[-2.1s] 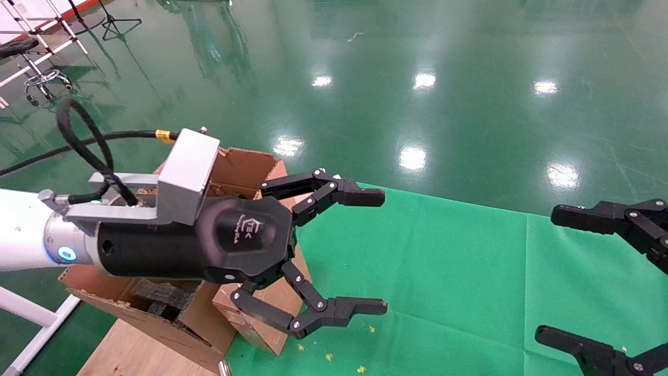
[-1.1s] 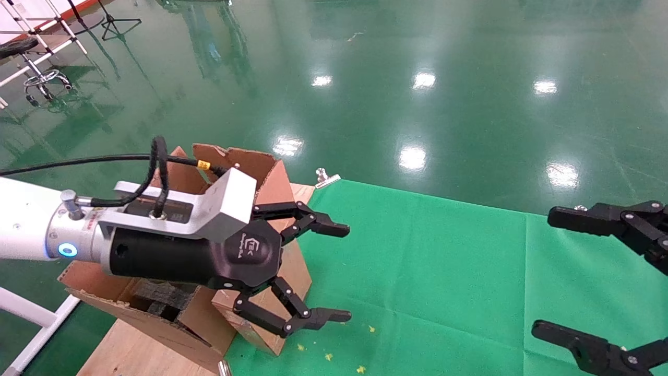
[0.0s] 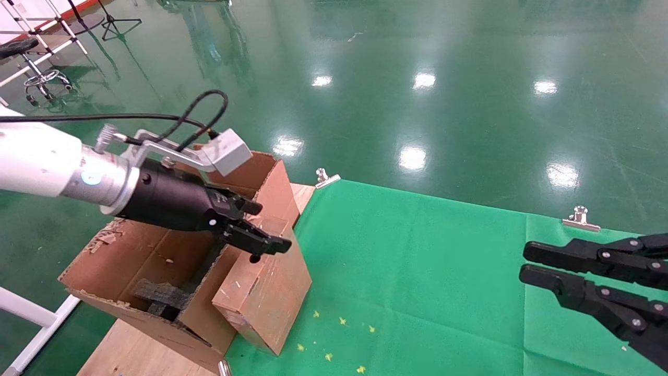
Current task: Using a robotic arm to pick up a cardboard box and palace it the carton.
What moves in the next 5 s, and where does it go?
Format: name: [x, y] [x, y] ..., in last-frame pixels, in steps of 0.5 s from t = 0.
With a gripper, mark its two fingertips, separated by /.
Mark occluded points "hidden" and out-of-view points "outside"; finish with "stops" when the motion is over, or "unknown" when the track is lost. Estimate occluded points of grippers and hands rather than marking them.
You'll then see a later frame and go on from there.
small cardboard box: [263, 284] [263, 284] [263, 284] [263, 284] [262, 285] [258, 237] [242, 131] [197, 178] [151, 225] [149, 227] [155, 229]
robot's left gripper: [284, 242]/[264, 210] [281, 260]/[259, 231] [278, 278]/[258, 248] [276, 279]/[256, 248] [276, 278]/[260, 251] [279, 251]/[269, 235] [235, 137]/[226, 125] [153, 166]/[145, 157] [140, 208]/[132, 200] [149, 199]/[141, 193] [154, 204]/[145, 199]
robot's right gripper: [623, 311]/[626, 282] [622, 299]/[623, 292] [622, 298]/[623, 293] [622, 300]/[623, 291] [624, 315]/[628, 278] [638, 347]/[645, 260] [653, 368]/[659, 251] [657, 372]/[663, 250] stops

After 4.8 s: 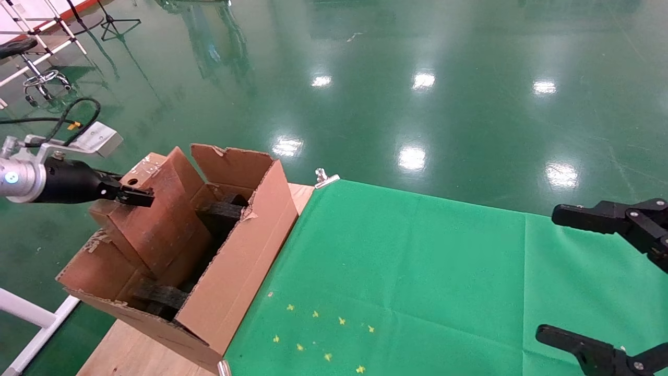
small cardboard box: [153, 221] [157, 240] [159, 249] [181, 254] [194, 260] stops
robot's left gripper: [152, 194]/[144, 188] [157, 227]/[149, 222] [161, 243]/[153, 239] [161, 246]/[149, 239] [164, 221]/[142, 209] [154, 181]/[126, 163] [188, 171]/[163, 150] [248, 164]/[228, 138] [305, 177]/[288, 140] [359, 232]/[351, 169] [383, 313]/[385, 215]

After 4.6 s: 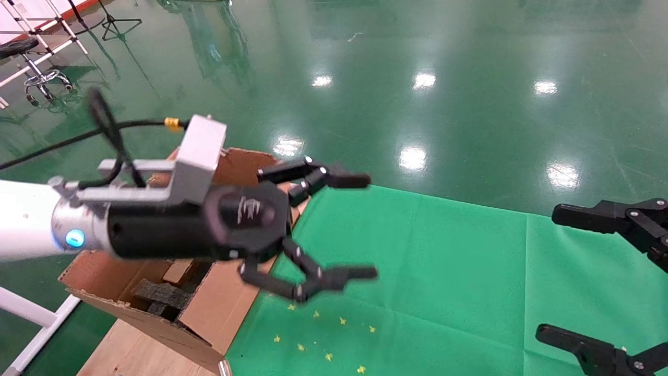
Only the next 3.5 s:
robot's left gripper: [367, 252]/[362, 180] [383, 315]/[386, 216] [381, 302]/[382, 208] [380, 298]/[380, 206] stops

